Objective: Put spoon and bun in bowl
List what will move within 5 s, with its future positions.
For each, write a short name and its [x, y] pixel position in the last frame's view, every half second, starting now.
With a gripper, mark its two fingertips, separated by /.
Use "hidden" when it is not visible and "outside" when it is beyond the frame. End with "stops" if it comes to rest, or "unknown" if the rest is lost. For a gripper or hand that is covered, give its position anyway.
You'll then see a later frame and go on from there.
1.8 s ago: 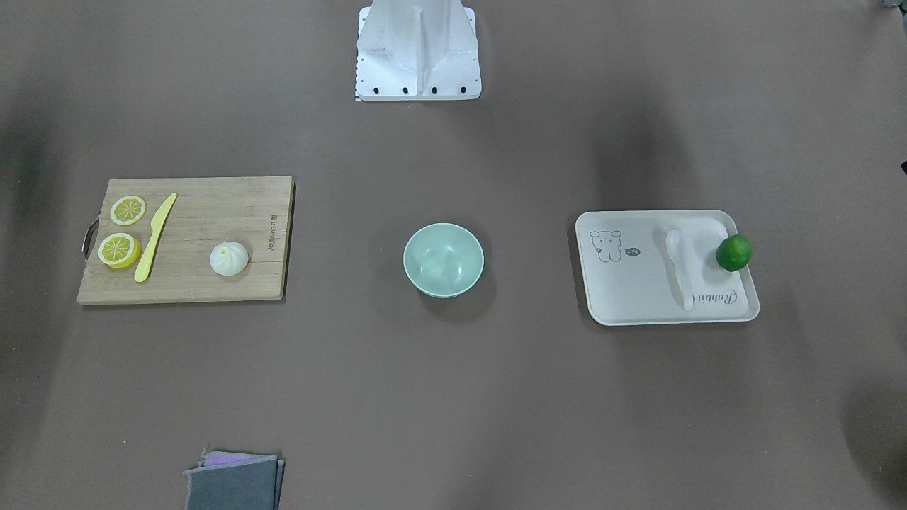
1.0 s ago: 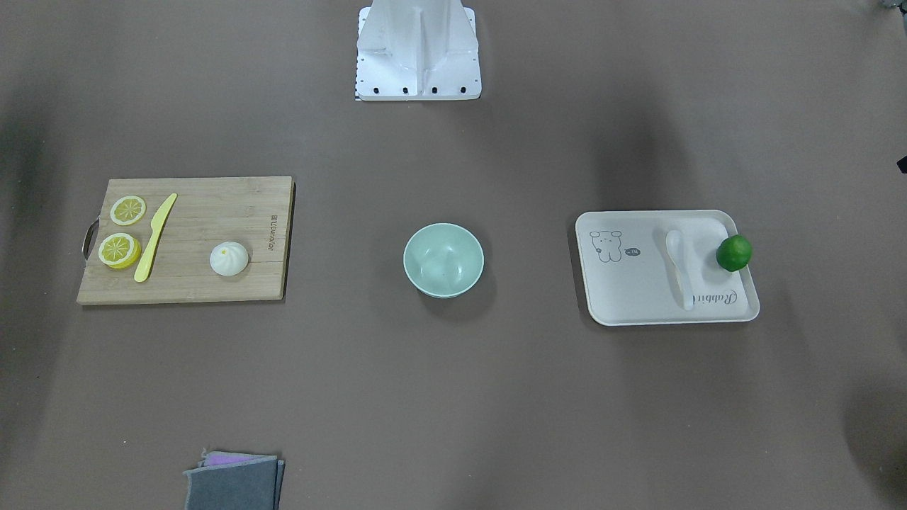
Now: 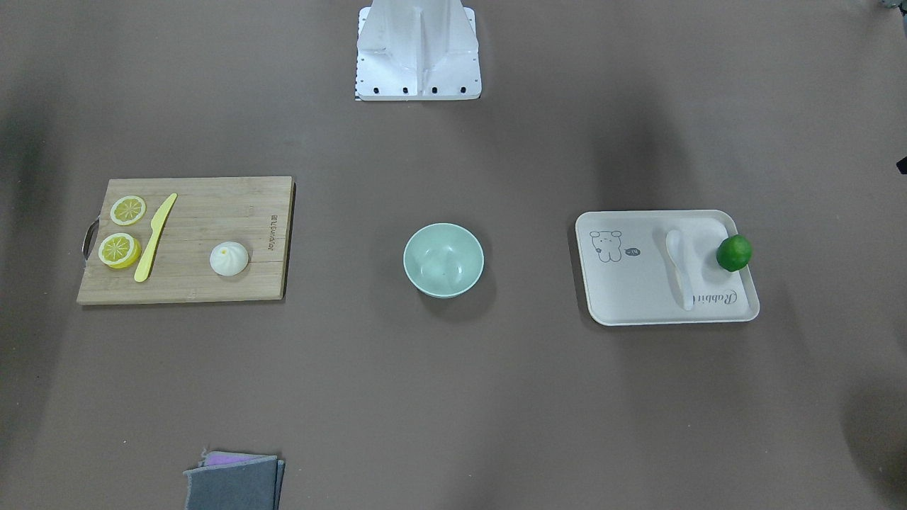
robot's left gripper: outside/[900, 170] outside/[902, 171] outside/[900, 172] outside/[901, 175] outside/[906, 181] outside outside/[882, 206] [816, 247]/[763, 240] [741, 280]/[691, 280] [713, 285]/[665, 286] [704, 291]/[660, 289]
robot's right gripper: outside outside outside outside outside outside outside [66, 289]/[15, 293] [124, 288]/[72, 288] [165, 282]/[113, 281] [171, 281]/[119, 280]

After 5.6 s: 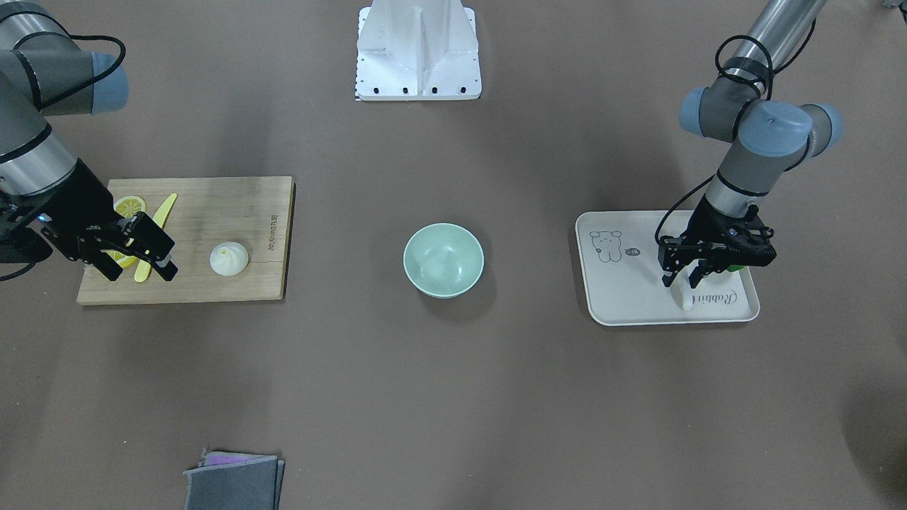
white spoon: [680, 265] [680, 265] [675, 264] [658, 262] [642, 260] [620, 259] [583, 264] [546, 268] [514, 272] [488, 275] [462, 278]
white bun: [228, 258] [228, 258] [228, 258] [228, 258] [228, 258] [228, 259] [225, 265] [222, 272] [227, 276] [239, 278] [251, 280]
robot's left gripper: [689, 286]/[666, 284] [691, 286]/[668, 284] [688, 285]/[680, 284] [679, 266]/[670, 266] [649, 258]/[639, 257] [630, 263]/[620, 262] [625, 269]/[615, 269] [587, 280]/[576, 280] [477, 272]/[467, 272] [448, 276]/[439, 276] [457, 284]/[445, 284]
robot's right gripper: [172, 277]/[120, 276] [172, 277]/[121, 276] [171, 276]/[120, 275] [177, 274]/[126, 274] [231, 258]/[181, 259] [240, 247]/[191, 247] [238, 251]/[220, 251] [226, 257]/[216, 257] [238, 268]/[231, 268] [246, 271]/[240, 270] [254, 269]/[248, 270]

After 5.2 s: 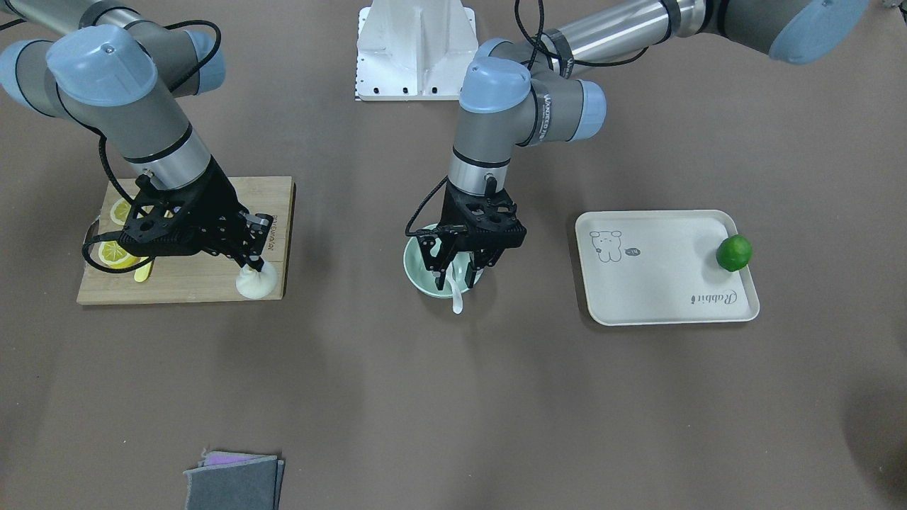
white bun: [255, 281] [336, 286] [382, 281] [403, 271] [425, 261] [431, 259] stops
robot's left gripper: [467, 286]/[442, 288] [514, 296]/[460, 298] [717, 328]/[650, 322] [799, 337]/[727, 329] [802, 336]/[731, 329] [801, 326]/[732, 317] [826, 300]/[764, 288] outside/[877, 285] outside outside outside
robot's right gripper: [259, 269]/[253, 269] [324, 279]/[317, 278] [414, 259]/[408, 259] [444, 232]/[438, 232] [457, 235]/[417, 237] [381, 249]/[317, 254] [228, 284]/[154, 294] [76, 327]/outside outside outside outside

